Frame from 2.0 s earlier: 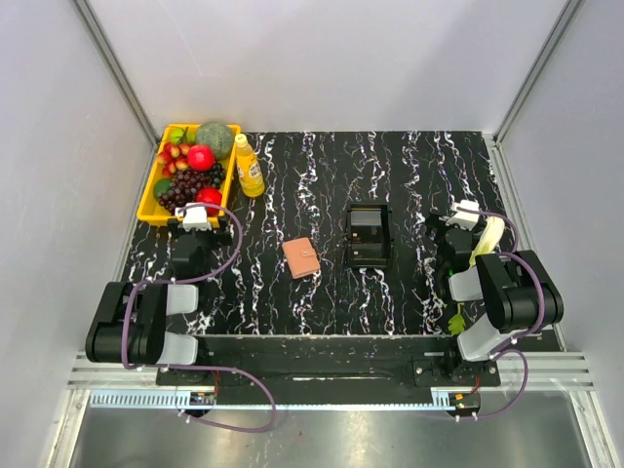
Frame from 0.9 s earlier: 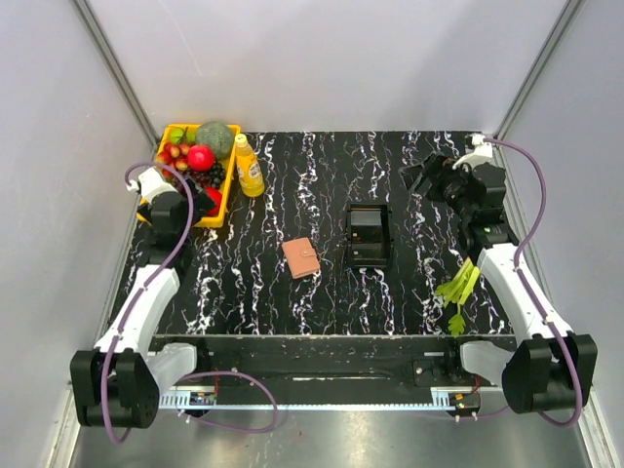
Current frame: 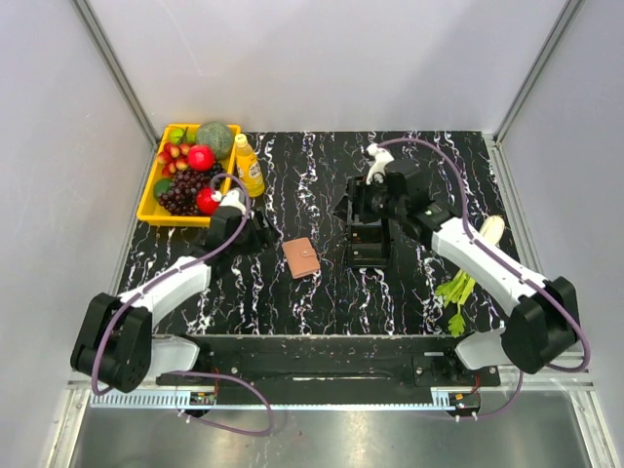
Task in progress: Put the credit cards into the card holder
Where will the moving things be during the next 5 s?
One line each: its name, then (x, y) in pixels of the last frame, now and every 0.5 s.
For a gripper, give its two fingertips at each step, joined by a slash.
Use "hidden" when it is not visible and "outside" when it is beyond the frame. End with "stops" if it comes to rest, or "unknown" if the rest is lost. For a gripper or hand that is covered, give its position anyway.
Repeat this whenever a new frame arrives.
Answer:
left gripper: (281, 236)/(269, 216) (293, 251)/(279, 235) (297, 260)/(283, 243) stops
right gripper: (346, 223)/(332, 213) (323, 237)/(313, 231) (320, 250)/(310, 245) (317, 254)/(308, 250) (315, 256)/(305, 256) (313, 254)/(303, 254) (314, 255)/(305, 256) (316, 256)/(306, 257) (318, 257)/(308, 258) (321, 258)/(311, 258) (333, 253)/(325, 249)

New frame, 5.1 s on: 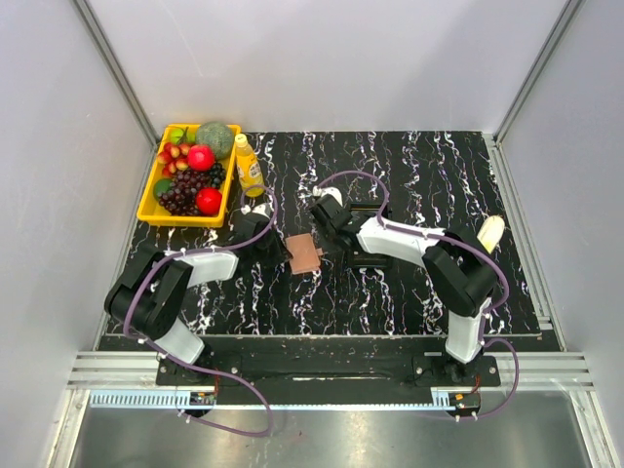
pink leather card holder: (302, 254) (297, 254) (292, 254) (292, 254) (292, 254) (293, 252) (295, 250) (295, 249) (290, 250) (290, 249) (295, 247)
left gripper: (293, 257)/(285, 244) (287, 257)/(279, 243) (282, 257)/(275, 243) (282, 257)/(275, 243) (282, 257)/(275, 243) (283, 254)/(276, 240) (285, 251)/(277, 236) (270, 246)/(260, 230) (253, 245)/(242, 227) (254, 247)/(244, 229) (262, 246)/(252, 228)
right gripper: (336, 252)/(329, 247) (330, 245)/(321, 241) (321, 242)/(312, 238) (302, 256)/(289, 255) (305, 255)/(295, 254) (307, 252)/(296, 249) (308, 247)/(297, 245) (306, 244)/(292, 240) (294, 247)/(278, 245) (287, 251)/(272, 252) (290, 251)/(277, 251)

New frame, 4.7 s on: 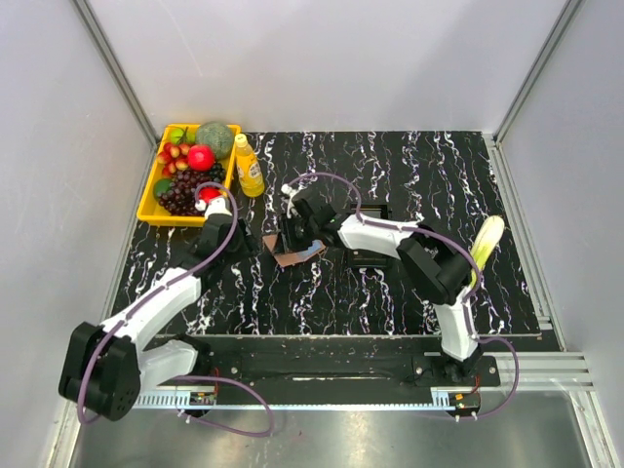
pink leather card holder: (293, 248) (296, 247) (300, 247) (301, 247) (302, 247) (303, 247) stops
left gripper: (259, 249)/(249, 230) (265, 244)/(254, 226) (276, 242)/(264, 226) (280, 247)/(270, 234) (280, 250)/(272, 238) (279, 248)/(272, 237) (280, 245)/(274, 234) (280, 245)/(275, 233) (280, 232)/(273, 220) (289, 242)/(281, 229) (293, 247)/(284, 234)
right gripper: (289, 252)/(274, 252) (292, 251)/(279, 251) (295, 251)/(283, 251) (298, 251)/(286, 251) (307, 238)/(294, 235) (317, 232)/(303, 228) (320, 240)/(308, 236) (314, 244)/(301, 245) (313, 246)/(299, 247) (313, 245)/(299, 245) (319, 242)/(306, 241)

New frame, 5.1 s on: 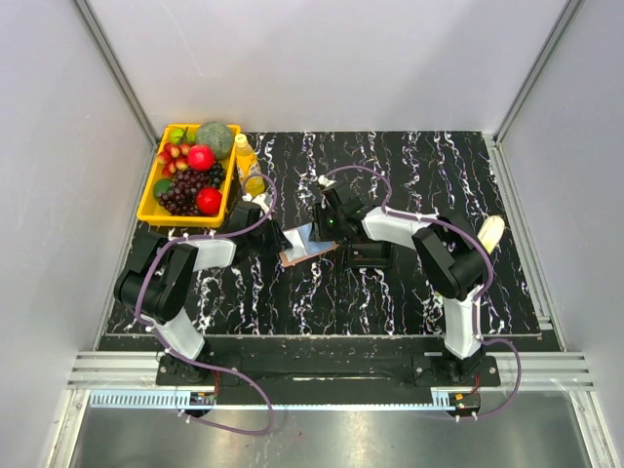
pink leather card holder: (307, 245) (307, 245) (307, 244) (305, 242) (301, 242) (303, 245) (308, 253) (311, 258) stops
left gripper: (293, 247)/(284, 234) (293, 247)/(284, 234) (292, 246)/(283, 234) (293, 225)/(284, 211) (299, 205)/(290, 188) (299, 234)/(291, 220) (299, 259)/(289, 246) (301, 271)/(290, 257) (291, 258)/(281, 245) (282, 246)/(273, 233) (290, 246)/(282, 233)
right gripper: (321, 241)/(309, 240) (317, 240)/(307, 239) (320, 241)/(311, 241) (321, 246)/(313, 245) (324, 258)/(316, 254) (323, 256)/(312, 254) (322, 247)/(309, 246) (316, 243)/(303, 242) (317, 243)/(304, 241) (319, 243)/(305, 241) (322, 246)/(310, 245)

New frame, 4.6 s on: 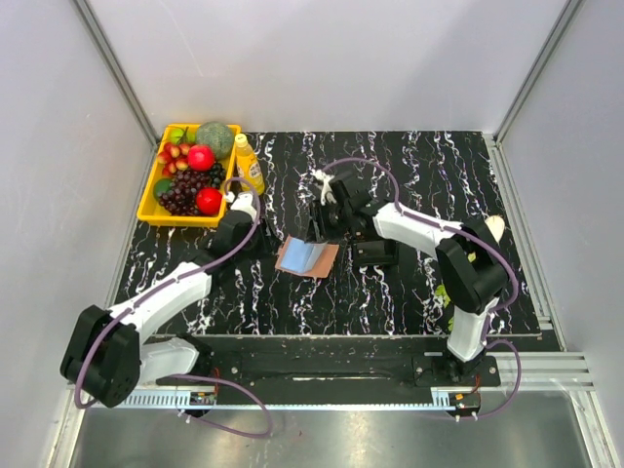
left gripper: (281, 245)/(272, 231) (291, 247)/(283, 234) (302, 249)/(294, 236) (310, 250)/(302, 238) (318, 257)/(309, 244) (317, 261)/(308, 248) stops
right gripper: (319, 243)/(305, 241) (322, 247)/(311, 246) (327, 250)/(318, 250) (359, 242)/(350, 241) (375, 244)/(367, 242) (367, 243)/(357, 241) (363, 241)/(351, 237) (365, 240)/(350, 231) stops

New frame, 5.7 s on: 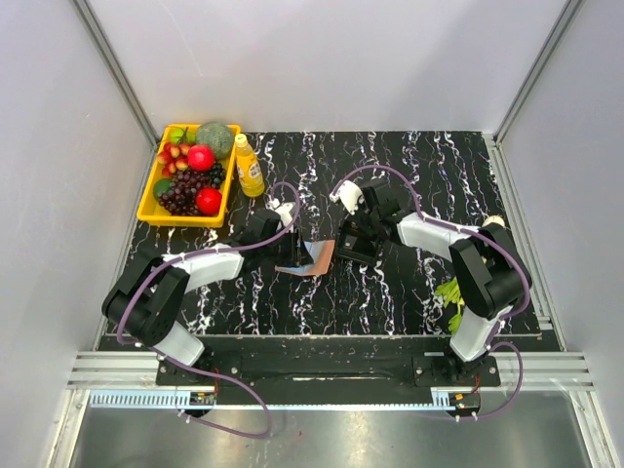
right gripper: (369, 239)/(349, 226) (369, 236)/(351, 223) (368, 236)/(351, 224) (369, 236)/(352, 225) (370, 237)/(353, 225) (371, 236)/(354, 224) (371, 234)/(354, 222) (373, 228)/(357, 215) (375, 224)/(359, 210) (373, 231)/(357, 218) (371, 238)/(356, 225)

